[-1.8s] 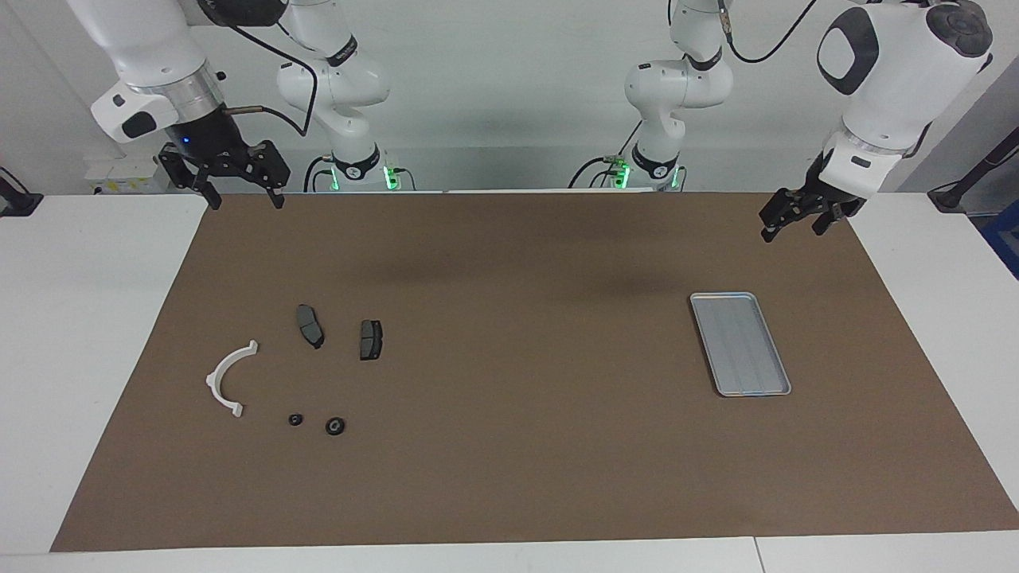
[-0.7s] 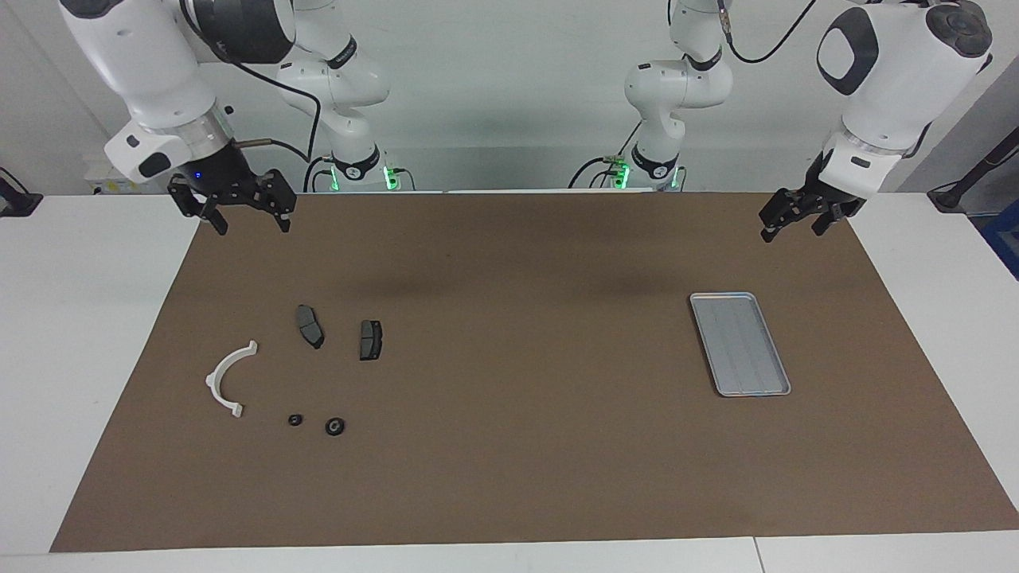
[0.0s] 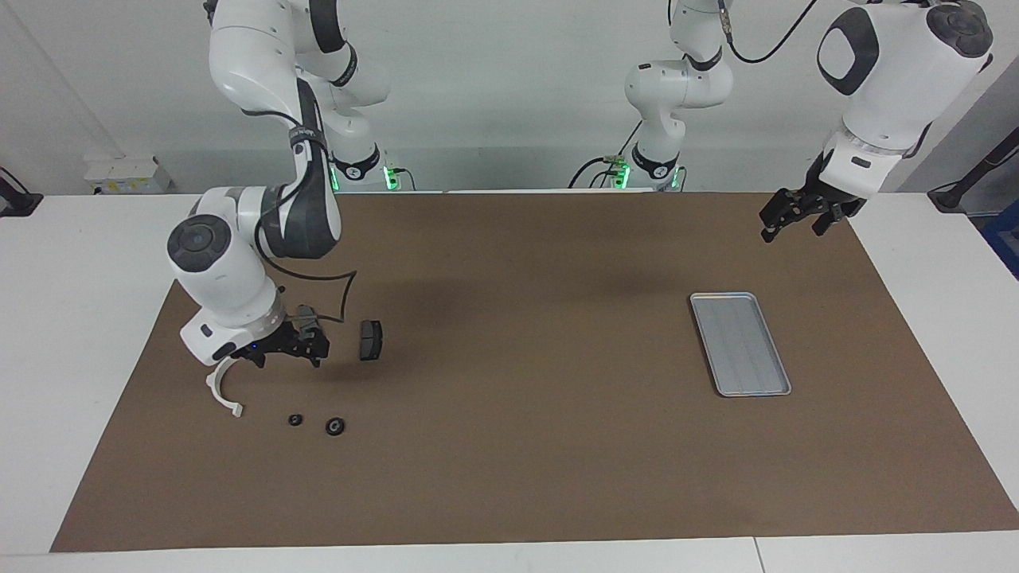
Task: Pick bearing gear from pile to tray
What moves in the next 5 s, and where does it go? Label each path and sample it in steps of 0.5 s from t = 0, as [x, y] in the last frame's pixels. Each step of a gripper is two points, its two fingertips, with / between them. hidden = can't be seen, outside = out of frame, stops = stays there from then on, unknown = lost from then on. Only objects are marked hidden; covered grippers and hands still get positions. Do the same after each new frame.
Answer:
larger black bearing gear: [336, 427] [336, 427] [336, 427] [336, 427] [336, 427] [336, 427] [337, 427] [404, 406] [496, 375] [560, 351] [580, 342]
robot's right gripper: [264, 363]/[315, 363] [284, 398]/[334, 400] [300, 415]/[348, 418] [309, 423]/[355, 427] [313, 427]/[353, 430] [320, 429]/[349, 432] [327, 431]/[344, 432] [369, 413]/[386, 415] [485, 370]/[501, 377] [553, 343]/[567, 352] [572, 339]/[584, 348]

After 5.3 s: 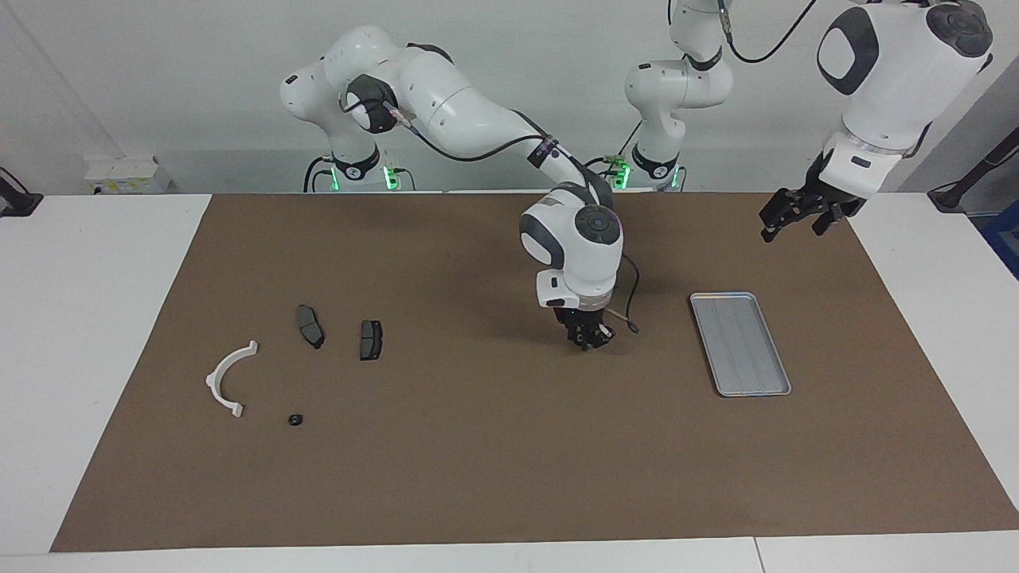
larger black bearing gear: [583, 341] [581, 339] [581, 339] [581, 339] [581, 339] [581, 339] [581, 339] [581, 339] [603, 335] [702, 306] [732, 310]
robot's left gripper: [770, 237]/[817, 230] [770, 237]/[817, 230] [772, 238]/[817, 229] [670, 288]/[709, 271] [581, 345]/[615, 325] [569, 351]/[603, 332] [564, 350]/[594, 333] [576, 347]/[588, 339] [603, 342]/[616, 334] [701, 312]/[714, 307] [732, 316]/[745, 313]
robot's right gripper: [572, 339]/[584, 348] [556, 336]/[587, 358] [416, 355]/[466, 368] [286, 386]/[339, 384] [259, 411]/[312, 407] [258, 424]/[310, 421] [264, 426]/[310, 423] [268, 419]/[314, 417] [273, 420]/[313, 417] [282, 420]/[311, 418] [284, 419]/[305, 417]

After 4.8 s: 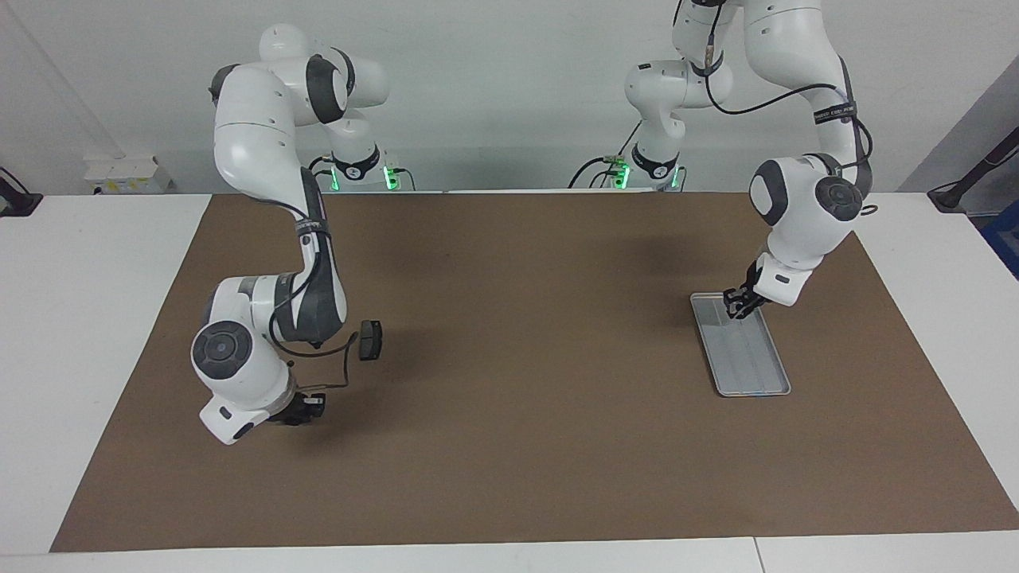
smaller black bearing gear: [295, 420] [295, 420] [304, 409] [427, 383] [532, 353] [575, 341] stops
robot's left gripper: [733, 316]/[747, 312] [724, 316]/[738, 312] [723, 317]/[736, 313] [719, 315]/[732, 312] [713, 318]/[745, 309] [702, 322]/[738, 312] [694, 326]/[729, 313] [680, 331]/[713, 316] [666, 333]/[700, 317] [580, 355]/[613, 334] [564, 352]/[594, 333]
robot's right gripper: [286, 419]/[306, 418] [287, 419]/[299, 418] [290, 409]/[303, 408] [408, 380]/[420, 383] [523, 346]/[533, 352] [566, 337]/[574, 343] [570, 341]/[579, 347] [563, 336]/[585, 352] [526, 343]/[563, 368] [391, 337]/[445, 345] [271, 315]/[332, 314]

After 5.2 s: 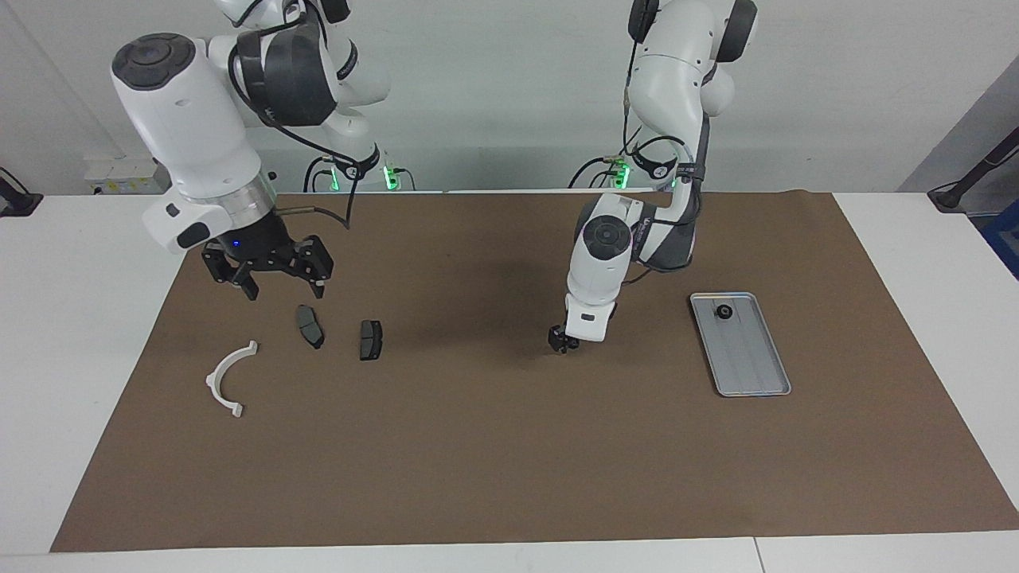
smaller black bearing gear: [573, 342] [573, 342] [577, 343] [634, 338] [724, 331] [740, 342] [737, 349] stops
robot's left gripper: [564, 352]/[592, 334] [566, 351]/[585, 338] [572, 349]/[580, 343] [630, 346]/[639, 340] [748, 330]/[757, 326] [739, 346]/[748, 343] [739, 352]/[748, 349] [736, 355]/[748, 350] [734, 343]/[770, 328] [761, 285]/[801, 269] [771, 248]/[812, 232]
robot's right gripper: [256, 294]/[317, 293] [216, 250]/[278, 248] [210, 234]/[271, 233] [202, 236]/[262, 236] [204, 236]/[264, 236] [207, 234]/[267, 234] [209, 234]/[269, 234] stops

